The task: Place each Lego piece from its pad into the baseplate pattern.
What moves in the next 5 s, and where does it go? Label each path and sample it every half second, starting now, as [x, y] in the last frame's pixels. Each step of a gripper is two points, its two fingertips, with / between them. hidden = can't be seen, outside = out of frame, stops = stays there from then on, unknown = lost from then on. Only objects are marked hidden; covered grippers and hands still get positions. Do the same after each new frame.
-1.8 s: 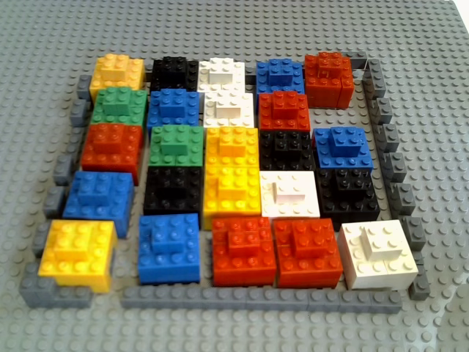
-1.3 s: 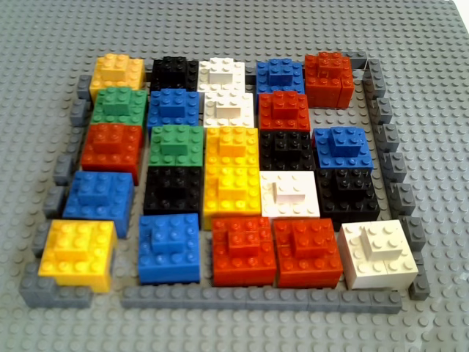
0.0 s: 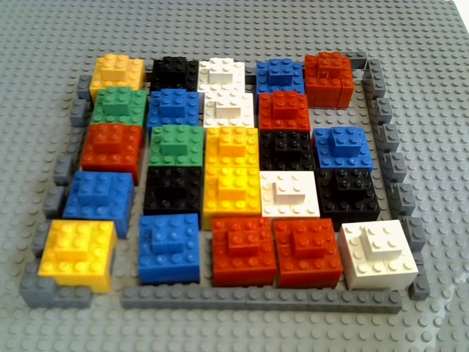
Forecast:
red Lego block: hidden hidden hidden hidden hidden hidden [461, 240] [420, 100] [353, 67] [349, 100] [343, 91]
white robot gripper: outside outside outside outside outside outside outside [414, 77]/[453, 71] [341, 47]/[378, 46] [336, 81]/[372, 81] [329, 72]/[365, 72]

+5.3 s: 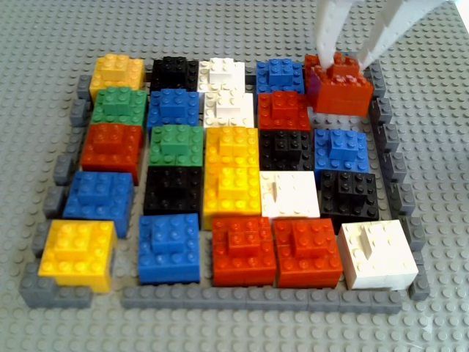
red Lego block: [340, 85] [345, 85] [349, 84] [343, 79] [342, 84] [344, 100] [347, 116] [349, 116] [353, 91] [350, 90] [345, 107]
white robot gripper: [325, 67]/[361, 67] [330, 66]/[364, 65] [335, 66]/[368, 64] [327, 58]/[361, 57] [324, 64]/[359, 63] [326, 80]/[361, 80] [331, 95]/[366, 95] [337, 96]/[374, 95] [342, 70]/[378, 69] [340, 70]/[375, 70] [334, 89]/[368, 89]

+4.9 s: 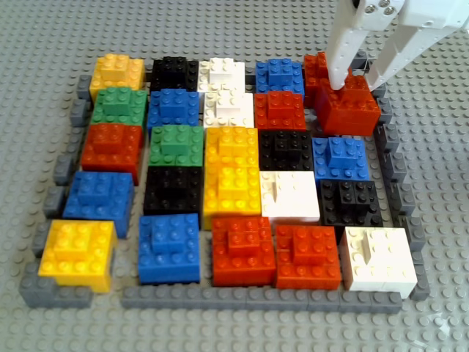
red Lego block: [347, 106] [337, 112] [334, 121] [334, 121] [334, 121] hidden hidden [334, 121] stops
white Lego block: [378, 261] [378, 261] [378, 261] [378, 261] [378, 261] [364, 258] [351, 255] [376, 260] [383, 262] [370, 260] [354, 257]
red Lego block: [308, 257] [308, 257] [308, 257] [308, 257] [308, 257] [296, 256] [284, 255] stops
red Lego block: [243, 251] [243, 251] [243, 251] [243, 251] [243, 251] [233, 250] [222, 250] stops
blue Lego block: [169, 249] [169, 249] [169, 249] [169, 249] [169, 249] [164, 248] [159, 247] stops
white robot gripper: [336, 88]/[370, 88] [324, 93]/[360, 94] [311, 93]/[363, 96] [405, 82]/[418, 83] [427, 189]/[438, 189] [386, 203]/[398, 203] [345, 217]/[357, 217] [341, 220]/[352, 221] [424, 237]/[435, 237] [421, 254]/[432, 254] [392, 271]/[403, 270]

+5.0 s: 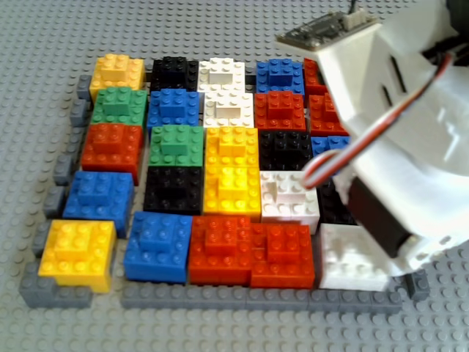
blue Lego block: [340, 164] hidden hidden hidden [340, 164] [340, 164] [340, 164] [340, 164] [337, 162] [331, 160] [325, 158]
black Lego block: [286, 157] [286, 157] [286, 157] [286, 157] [286, 157] [286, 157] [286, 157] [286, 157] [281, 157] [272, 156] [263, 156]
yellow Lego block: [232, 154] [232, 154] [232, 154] [232, 154] [232, 154] [232, 154] [232, 154] [232, 154] [227, 154] [218, 154] [210, 155]
green Lego block: [177, 152] [177, 152] [177, 152] [177, 152] [176, 152] [172, 152] [167, 152] [166, 152] [163, 152] [159, 153] [155, 153]
red Lego block: [112, 152] [112, 152] [112, 152] [112, 152] [112, 152] [108, 152] [105, 152] [104, 153] [103, 153] stops
black Lego block: [350, 210] hidden hidden hidden [347, 209] [335, 208] [322, 208] [317, 208] stops
white Lego block: [289, 201] [289, 201] [289, 201] [289, 201] [287, 201] [276, 201] [265, 201] [260, 201] stops
yellow Lego block: [232, 197] [232, 197] [232, 197] [232, 197] [229, 197] [219, 197] [208, 197] [204, 197] stops
black Lego block: [174, 196] [174, 196] [174, 196] [174, 196] [172, 196] [162, 195] [151, 195] [147, 195] stops
blue Lego block: [99, 202] [98, 202] [97, 202] [97, 202] [97, 202] [93, 202] [90, 202] stops
white Lego block: [354, 257] [337, 256] [326, 255] stops
red Lego block: [282, 255] [271, 254] [265, 253] stops
red Lego block: [220, 250] [211, 248] [205, 247] stops
blue Lego block: [158, 247] [149, 246] [144, 246] stops
small dark gray Lego brick: hidden hidden hidden hidden [407, 200] [429, 206] [452, 212] [461, 215] stops
white robot gripper: [392, 271]/[403, 270] [364, 257]/[375, 256] [357, 238]/[369, 238] [383, 214]/[394, 214] [399, 194]/[410, 193] [373, 188]/[383, 188] [347, 183]/[357, 183] [369, 158]/[379, 158] [373, 141]/[384, 141] [345, 137]/[355, 137] [316, 134]/[326, 133]

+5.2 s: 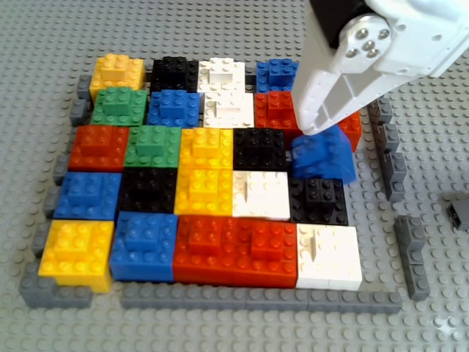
red Lego block: [334, 121] [334, 121] [334, 121] [334, 121] [334, 121] [334, 121] [329, 121] [319, 121] [316, 122] [313, 124] [312, 124]
red Lego block: hidden [328, 80] [328, 80] [328, 80] [328, 80] [328, 80] [328, 80] [328, 80] [328, 80] [328, 80] [318, 80]
red Lego block: [279, 117] [279, 117] [279, 117] [279, 117] [279, 117] [279, 117] [275, 117] [268, 116] [265, 116] stops
white Lego block: [229, 115] [229, 115] [229, 115] [229, 115] [229, 115] [229, 115] [225, 115] [219, 115] [216, 115] stops
blue Lego block: [174, 114] [174, 114] [174, 114] [174, 114] [174, 114] [174, 114] [173, 114] [170, 114] [166, 114] stops
blue Lego block: [323, 157] [348, 164] [347, 164] [338, 164] [324, 164] [316, 164] stops
white robot gripper: [305, 132]/[314, 132] [342, 143]/[353, 143] [388, 146]/[398, 145] [368, 146]/[378, 145] [373, 124]/[383, 124] [376, 109]/[386, 109] [364, 107]/[373, 106] [348, 102]/[357, 101] [354, 86]/[363, 85] [360, 69]/[369, 69] [349, 73]/[358, 73]

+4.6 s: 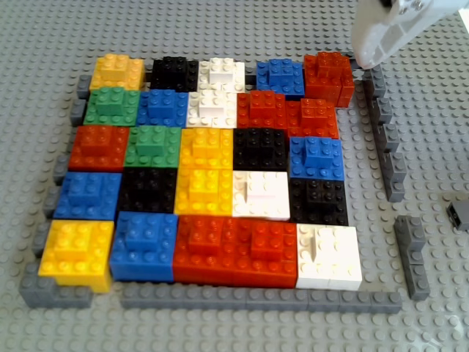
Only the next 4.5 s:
red Lego block: [328, 80] [316, 80] [303, 81] stops
blue Lego block: [279, 82] [268, 82] [256, 81] stops
white Lego block: [221, 81] [215, 81] [210, 81] stops
black Lego block: [174, 79] [169, 79] [163, 79] stops
white robot gripper: [361, 66]/[370, 66] [346, 75]/[355, 74] [330, 84]/[339, 83] [337, 69]/[347, 68] [370, 73]/[380, 73] [394, 91]/[405, 90] outside outside outside outside

